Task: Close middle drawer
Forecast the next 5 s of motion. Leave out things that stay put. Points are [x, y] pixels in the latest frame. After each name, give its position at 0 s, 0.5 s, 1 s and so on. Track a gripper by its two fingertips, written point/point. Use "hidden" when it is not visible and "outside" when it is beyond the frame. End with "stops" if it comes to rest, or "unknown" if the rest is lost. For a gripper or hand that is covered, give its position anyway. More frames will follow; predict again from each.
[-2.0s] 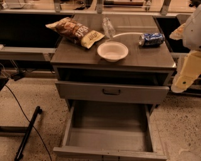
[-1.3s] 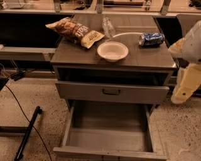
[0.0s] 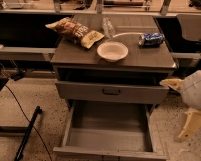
robot gripper: [160, 83]/[177, 140] [143, 98]/[156, 158] [134, 109]/[148, 160] [132, 114]/[144, 160] [130, 121]/[141, 160] [129, 126]/[138, 160] [127, 130]/[137, 160] [132, 135]/[140, 160] [133, 147]/[137, 160] [132, 158]/[133, 160] [133, 160]/[134, 160]

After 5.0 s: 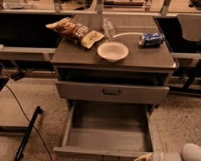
gray middle drawer with black handle: [110, 130] [110, 130] [110, 130] [110, 129] [110, 127] [110, 127] [110, 125] [110, 121] [111, 116] [110, 111] [110, 111]
robot gripper: [133, 160]/[134, 160] [134, 160]/[135, 160] [138, 160]/[138, 160] [137, 160]/[137, 160] [132, 160]/[132, 160] [130, 160]/[130, 160] [130, 160]/[131, 160] [125, 150]/[125, 152] [123, 146]/[123, 148] [121, 138]/[121, 140] [119, 135]/[119, 137]

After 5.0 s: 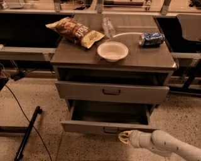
gray middle drawer with black handle: [110, 111] [110, 108] [111, 106] [111, 103] [111, 103] [111, 100] [111, 98] stops
robot gripper: [119, 135]/[119, 137] [118, 130]/[118, 133] [118, 128]/[118, 130] [117, 123]/[117, 126] [118, 122]/[118, 125] [118, 119]/[118, 122] [118, 117]/[118, 119] [120, 116]/[120, 118] [124, 116]/[124, 118] [125, 116]/[125, 118] [127, 119]/[127, 120]

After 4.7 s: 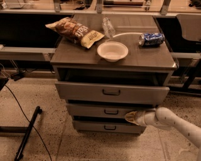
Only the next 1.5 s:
robot gripper: [125, 116]/[125, 118] [128, 120]/[128, 122] [132, 122]/[132, 125] [134, 123]/[134, 127]

